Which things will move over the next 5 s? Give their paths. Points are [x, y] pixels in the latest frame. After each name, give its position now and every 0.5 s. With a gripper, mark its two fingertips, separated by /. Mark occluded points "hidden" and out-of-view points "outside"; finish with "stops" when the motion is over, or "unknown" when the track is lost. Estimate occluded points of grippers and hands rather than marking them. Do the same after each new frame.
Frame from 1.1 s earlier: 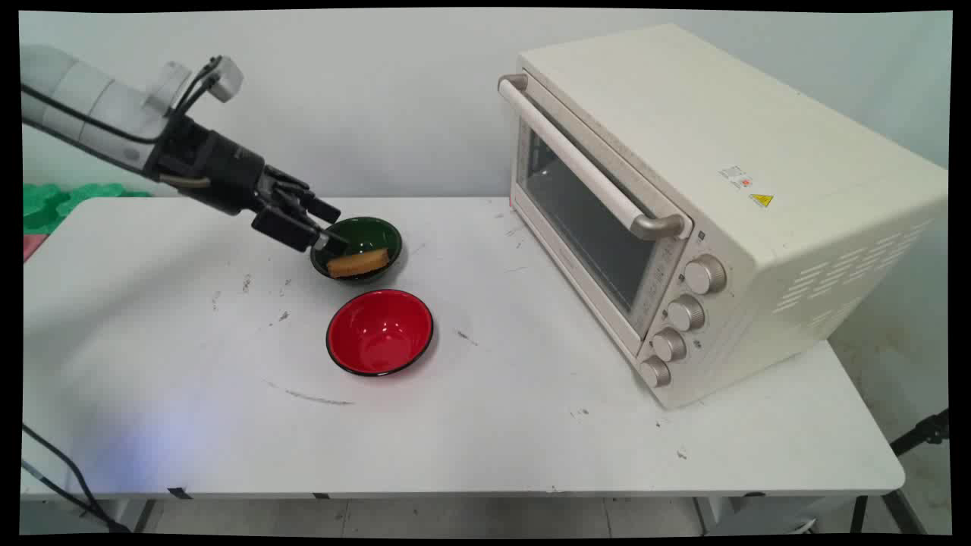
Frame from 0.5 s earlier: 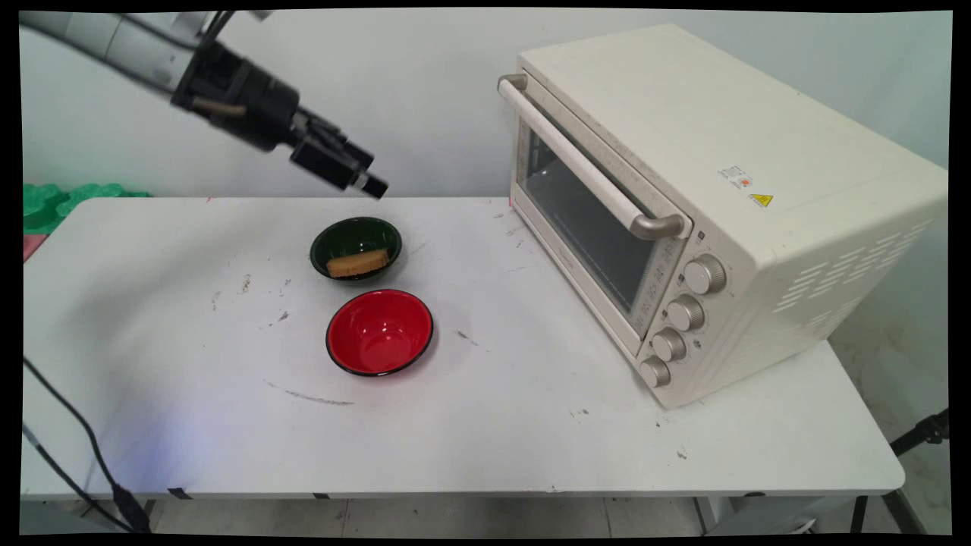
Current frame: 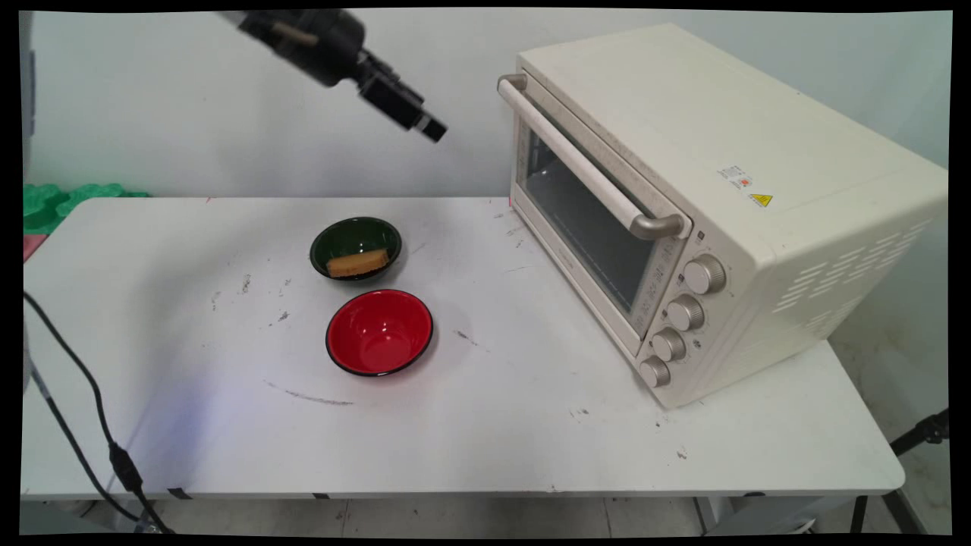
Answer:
oven door with glass window: [586, 209] [586, 209] [586, 209] [586, 209] [586, 209] [583, 210] [570, 216] [554, 225] [540, 236] [526, 247] [513, 260]
black robot gripper: [437, 138]/[443, 130] [494, 104]/[500, 98] [528, 103]/[535, 97] [561, 105]/[568, 99] [571, 127]/[578, 121] [569, 144]/[577, 138] [550, 162]/[558, 156] [521, 185]/[529, 179] [496, 206]/[505, 199] [475, 232]/[484, 224] [457, 262]/[466, 253]

